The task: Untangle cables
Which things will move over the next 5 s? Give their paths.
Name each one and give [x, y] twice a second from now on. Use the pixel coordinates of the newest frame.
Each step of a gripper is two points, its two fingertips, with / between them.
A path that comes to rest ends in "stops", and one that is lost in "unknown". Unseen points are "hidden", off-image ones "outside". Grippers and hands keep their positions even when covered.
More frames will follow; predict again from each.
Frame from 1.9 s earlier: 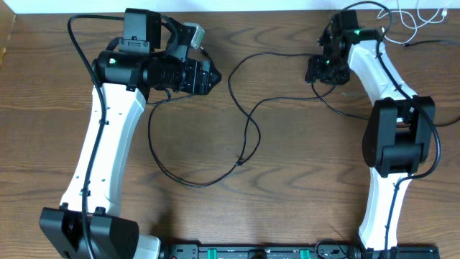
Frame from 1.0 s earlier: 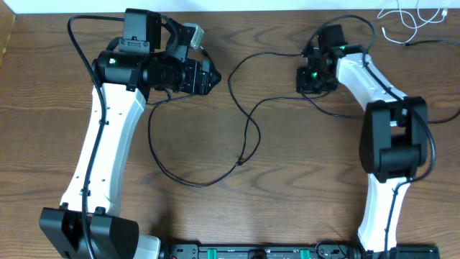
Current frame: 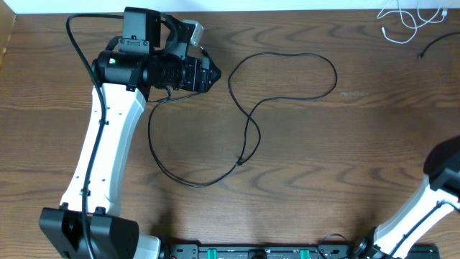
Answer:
long black cable: [239, 119] [239, 119] [239, 119] [239, 119] [239, 119] [239, 119] [239, 119] [239, 119] [245, 125] [254, 122] [263, 117]
shorter black cable: [439, 42] [439, 73] [438, 85] stops
robot's left gripper: [194, 71]/[219, 74] [194, 71]/[218, 74] [179, 69]/[206, 72] [120, 86]/[150, 78] [150, 72]/[176, 68] [191, 76]/[214, 79] [188, 89]/[206, 96] [189, 95]/[206, 101] [194, 115]/[196, 115] [209, 79]/[210, 79] [290, 64]/[292, 64]
robot's right gripper: outside outside [424, 16]/outside [295, 54]/[328, 52] [276, 72]/[308, 70] [278, 76]/[310, 74] [279, 76]/[311, 74] [279, 78]/[311, 76] [278, 78]/[310, 76] [285, 72]/[314, 72] [359, 61]/[391, 72]

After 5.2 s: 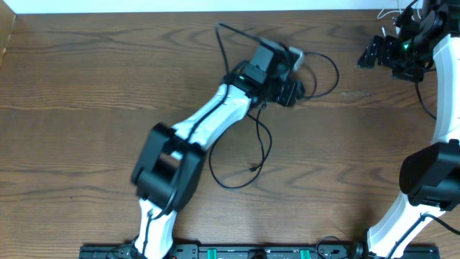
long black cable: [267, 115] [267, 115] [267, 115] [267, 115] [268, 116] [269, 117] [294, 104] [327, 87] [363, 76] [416, 89] [415, 106]
robot's left gripper: [289, 85]/[305, 92] [260, 71]/[289, 78] [140, 64]/[176, 57] [117, 72]/[152, 59] [116, 73]/[151, 61] stops
robot's right gripper: [359, 63]/[391, 73] [333, 63]/[365, 69] [278, 75]/[307, 73] [241, 96]/[271, 94] [236, 111]/[263, 109] [239, 118]/[258, 116] [251, 124]/[251, 124] [275, 74]/[275, 74] [456, 25]/[456, 25] outside outside

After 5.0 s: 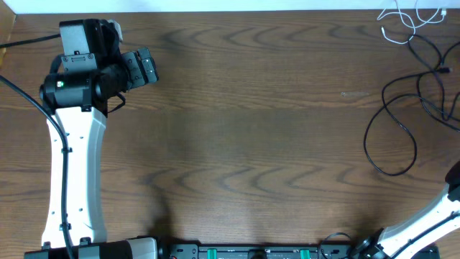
robot's left gripper: [116, 77]/[152, 64] [117, 78]/[152, 66] [117, 78]/[152, 66] [117, 78]/[152, 66] [117, 79]/[152, 66] [117, 79]/[152, 66] [117, 79]/[152, 66] [117, 79]/[152, 66] [117, 79]/[152, 66] [134, 75]/[167, 64] [257, 66]/[279, 67]
robot's right gripper: outside outside outside outside outside outside outside outside outside [431, 68]/[454, 94] outside

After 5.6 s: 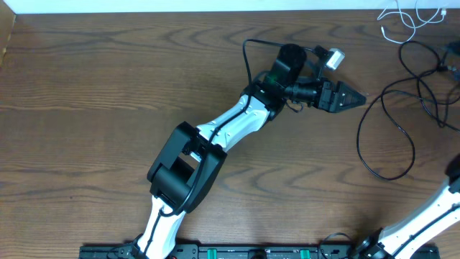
long black cable: [413, 106] [405, 103] [394, 99] [392, 99] [388, 98] [386, 100] [384, 104] [379, 112] [375, 121] stops
robot's left gripper: [349, 93]/[367, 97] [356, 91]/[373, 96] [341, 67]/[362, 70] [345, 52]/[369, 55] [341, 42]/[362, 43] [353, 49]/[354, 49] [345, 49]/[346, 49] [365, 72]/[371, 74] [346, 93]/[373, 98] [250, 70]/[285, 70] [175, 65]/[212, 55]
robot's right gripper: [447, 43]/[454, 70] [366, 1]/[374, 23] outside/[345, 8] outside/[330, 9] outside/[311, 13] outside/[330, 7] [394, 16]/[408, 45] [454, 55]/outside outside [402, 61]/[425, 80] [377, 72]/[408, 84]

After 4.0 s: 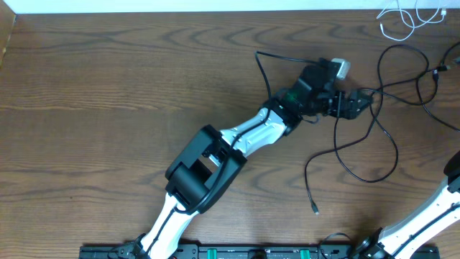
long black cable: [375, 121] [375, 121] [375, 121] [375, 121] [375, 121] [375, 121] [371, 121] [386, 113] [402, 103] [402, 120] [402, 120]
robot's left gripper: [346, 93]/[373, 98] [250, 70]/[285, 70] [175, 65]/[212, 55] stops
robot's right gripper: outside [402, 61]/[425, 80] [377, 72]/[408, 84] [360, 95]/[390, 103] [361, 108]/[385, 117] [369, 117]/[377, 120] [375, 119]/[375, 119] outside outside outside [412, 45]/[457, 53]

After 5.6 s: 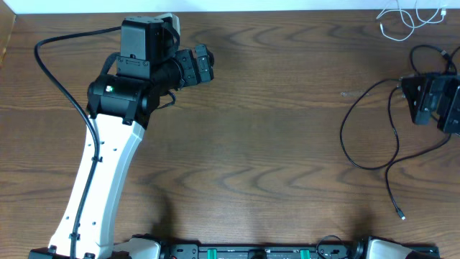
robot's left gripper: [173, 67]/[210, 58] [173, 67]/[210, 58] [173, 68]/[210, 58] [173, 67]/[210, 58] [173, 67]/[210, 58] [173, 67]/[210, 58] [173, 67]/[210, 58] [170, 70]/[207, 60] [130, 87]/[171, 74] [112, 120]/[152, 111] [124, 140]/[164, 138]
robot's right gripper: [403, 81]/outside [395, 87]/[449, 84] [356, 119]/[404, 108] [346, 138]/[394, 126] [346, 139]/[388, 136] [340, 145]/[379, 143] stops

